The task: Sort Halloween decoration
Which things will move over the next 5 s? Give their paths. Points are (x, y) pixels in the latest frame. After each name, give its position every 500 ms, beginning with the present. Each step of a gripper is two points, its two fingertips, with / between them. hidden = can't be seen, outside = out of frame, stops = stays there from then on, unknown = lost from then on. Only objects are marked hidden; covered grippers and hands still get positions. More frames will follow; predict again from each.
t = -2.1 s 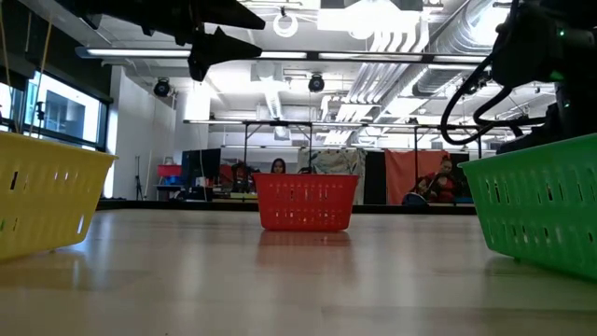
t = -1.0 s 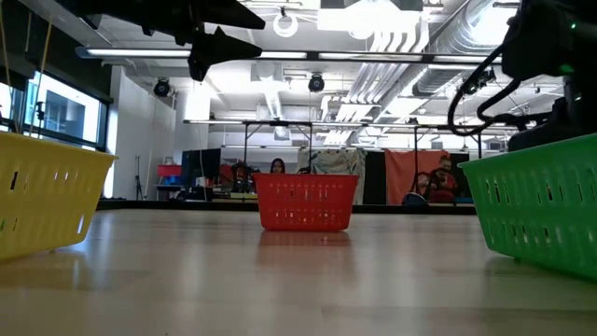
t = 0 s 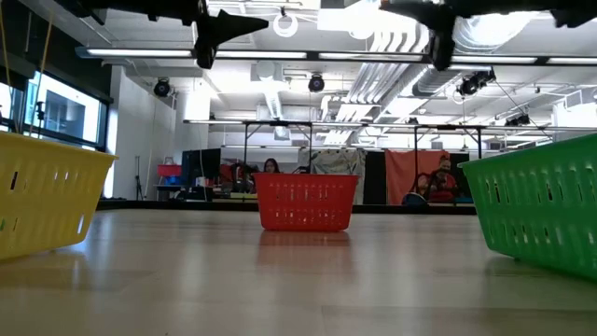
small orange decoration: (384, 3) hidden hidden (327, 34) hidden hidden hidden hidden hidden hidden hidden
robot's left gripper: (270, 23)/outside (270, 23)/outside (270, 22)/outside outside outside outside outside outside outside outside (237, 28)/(237, 1)
robot's right gripper: outside/(378, 3) outside (346, 2)/(347, 14) (299, 75)/(301, 83) (308, 190)/(311, 191) (307, 195)/(310, 196) (306, 172)/(313, 181) (335, 26)/(338, 51) outside outside outside

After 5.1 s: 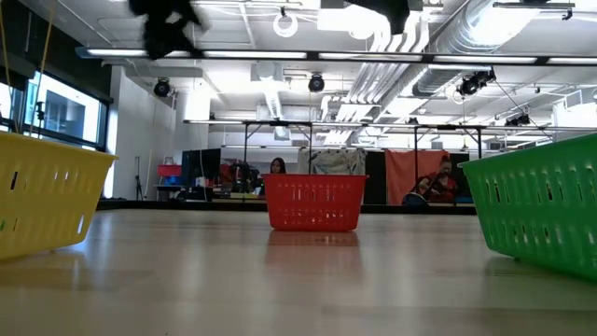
robot's left gripper: (194, 65)/(198, 43) (48, 171)/(73, 165) (11, 206)/(43, 204) (0, 222)/(34, 221) (3, 222)/(36, 220) (18, 221)/(44, 219) (11, 224)/(35, 222) (15, 224)/(27, 224) (17, 224)/(28, 224) (24, 204)/(33, 201) (151, 97)/(155, 86)
robot's right gripper: outside outside/(341, 6) outside/(342, 10) outside/(343, 15) outside/(345, 24) outside/(345, 25) outside/(345, 25) outside/(346, 27) outside/(347, 29) outside/(347, 29) outside/(344, 20)

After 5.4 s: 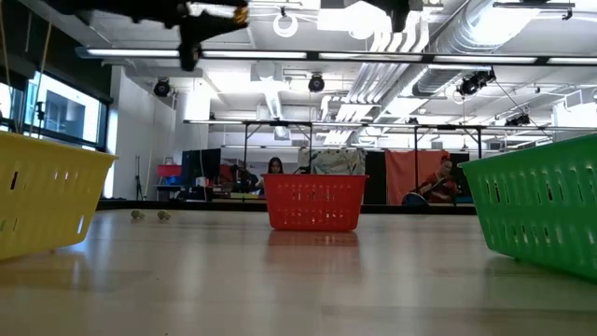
small orange decoration: (241, 14) hidden hidden (312, 53) (324, 144) hidden hidden hidden hidden hidden hidden
robot's left gripper: (252, 21)/(253, 5) outside outside (323, 59)/(325, 51) (325, 169)/(328, 167) (320, 190)/(324, 188) (311, 190)/(317, 186) (289, 85)/(296, 70) (261, 20)/outside (261, 16)/outside (258, 16)/outside
robot's right gripper: outside outside outside outside outside/(356, 9) outside/(357, 14) outside/(357, 14) outside/(356, 13) outside outside/(335, 4) outside/(336, 7)

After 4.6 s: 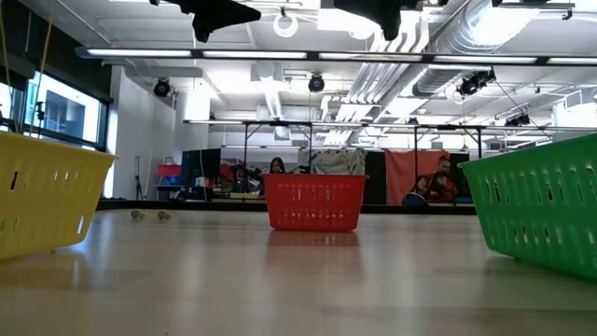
robot's left gripper: (261, 15)/outside (247, 21)/outside (68, 105)/(41, 87) (19, 182)/outside (15, 209)/outside (16, 217)/outside (19, 223)/outside (12, 227)/outside outside outside (72, 146)/(65, 144)
robot's right gripper: outside/(335, 3) outside/(336, 8) outside/(337, 16) outside/(338, 20) stops

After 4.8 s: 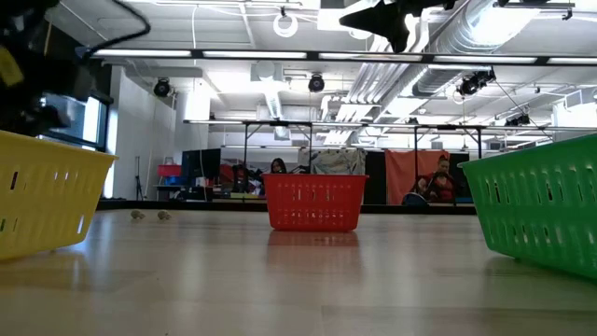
small red decoration: hidden (189, 55) hidden hidden hidden (309, 25) (330, 96) hidden hidden hidden hidden
robot's left gripper: (14, 184)/(0, 184) (204, 53)/(205, 47) outside outside outside (318, 25)/(320, 18) (331, 156)/(333, 155) (326, 182)/(328, 182) (312, 145)/(317, 141) (284, 12)/outside (263, 17)/outside
robot's right gripper: outside/(339, 21) outside/(339, 21) outside outside outside outside outside outside outside outside outside

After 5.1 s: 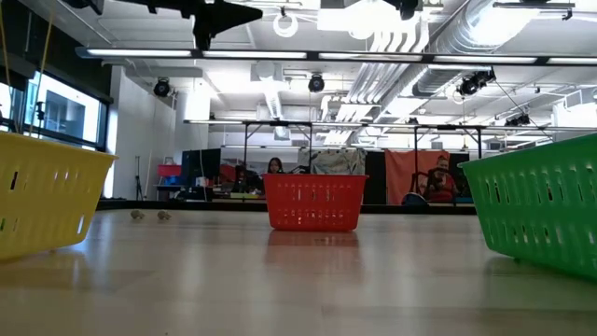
robot's right gripper: outside outside/(356, 14) (483, 104)/(469, 124) (502, 194)/(483, 196) (512, 240)/(490, 233) (502, 238)/(501, 238) (478, 176)/(478, 176) (356, 54)/(356, 55) (330, 8)/(330, 9) (330, 8)/(330, 9) (311, 15)/(311, 17)

